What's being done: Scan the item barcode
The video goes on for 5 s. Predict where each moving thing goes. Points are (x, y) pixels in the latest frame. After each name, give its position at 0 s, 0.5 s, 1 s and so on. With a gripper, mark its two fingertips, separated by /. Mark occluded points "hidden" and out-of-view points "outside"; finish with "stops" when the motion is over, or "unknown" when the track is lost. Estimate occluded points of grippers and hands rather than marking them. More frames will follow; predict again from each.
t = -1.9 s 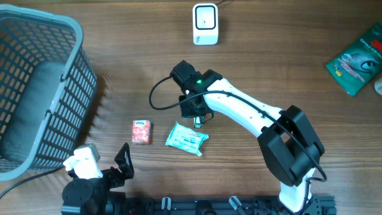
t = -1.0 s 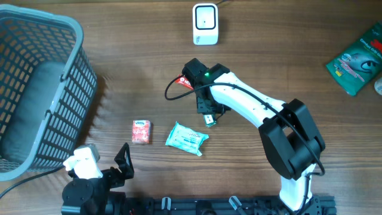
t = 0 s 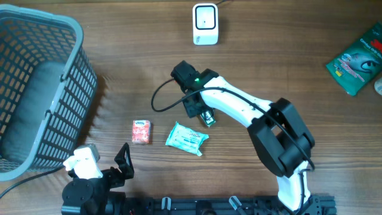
small green and white pack with barcode: (202, 112) (196, 110) (192, 114) (198, 60) (216, 11) (268, 33) (320, 56) (362, 74) stops
robot's right gripper: (193, 110)/(206, 106) (193, 110)/(198, 108) (185, 115)/(188, 115) (204, 58)/(209, 56) outside (206, 3)/outside (286, 11)/(291, 9) (364, 67)/(376, 72) (285, 32)/(309, 51) (184, 124)/(210, 115) (183, 144)/(195, 132)

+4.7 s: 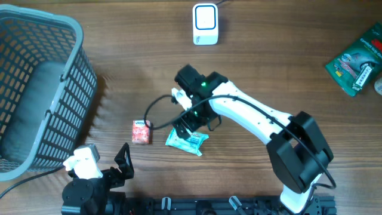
teal wipes packet: (187, 139) (186, 141) (189, 136) (190, 111) (205, 111) (211, 98) (212, 70) (251, 72) (290, 74) (358, 120) (360, 121)
robot's right gripper: (180, 136)/(200, 121) (184, 146)/(196, 134) (200, 135)/(201, 135) (186, 106)/(187, 107) (215, 110)/(215, 110) (213, 109)/(213, 109) (206, 62)/(206, 63) (205, 32)/(206, 32) (270, 63)/(271, 63) (357, 99)/(364, 121) (247, 64)/(270, 77)

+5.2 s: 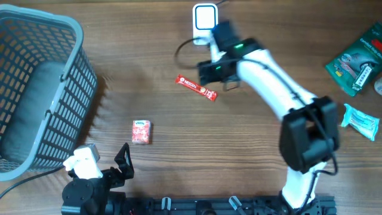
red Nescafe stick sachet: (196, 87) (193, 90) (186, 98) (178, 105) (178, 106) (213, 75) (212, 15) (236, 32) (292, 55) (330, 66) (335, 67)
robot's right gripper: (201, 79)/(225, 75) (184, 90)/(201, 80) (193, 98)/(193, 98) (174, 105)/(174, 105) (175, 105)/(175, 105) (214, 62)/(215, 62) outside (222, 15)/(222, 15) (328, 52)/(328, 52) (281, 43)/(295, 64) (143, 108)/(159, 94)

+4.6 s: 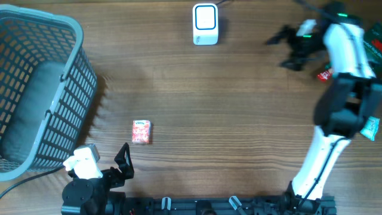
small red tissue pack: (141, 132) (141, 132) (147, 128) (155, 123) (181, 110) hidden hidden (194, 2) hidden hidden (338, 64)
robot's right gripper: (260, 45)/(275, 65) (138, 113)/(151, 96) (137, 136)/(141, 121) (155, 120)/(155, 119) (203, 105)/(203, 105) (218, 80)/(219, 80) outside outside (203, 2)/(204, 2) (319, 15)/(320, 15) (335, 44)/(364, 58)

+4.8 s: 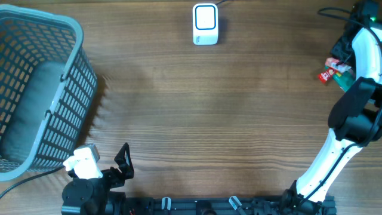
robot's left gripper: (94, 153)/(125, 146) (94, 153)/(125, 146) (94, 153)/(125, 146) (94, 153)/(125, 146) (94, 153)/(125, 146) (94, 153)/(125, 146) (94, 153)/(125, 146) (94, 153)/(125, 146) (94, 153)/(125, 146) (92, 124)/(123, 120) (96, 117)/(124, 111)
robot's right gripper: (339, 58)/(357, 66) outside outside (375, 94)/outside (307, 108)/(351, 101) (286, 107)/(324, 100) (282, 107)/(317, 104) (278, 110)/(311, 108) stops

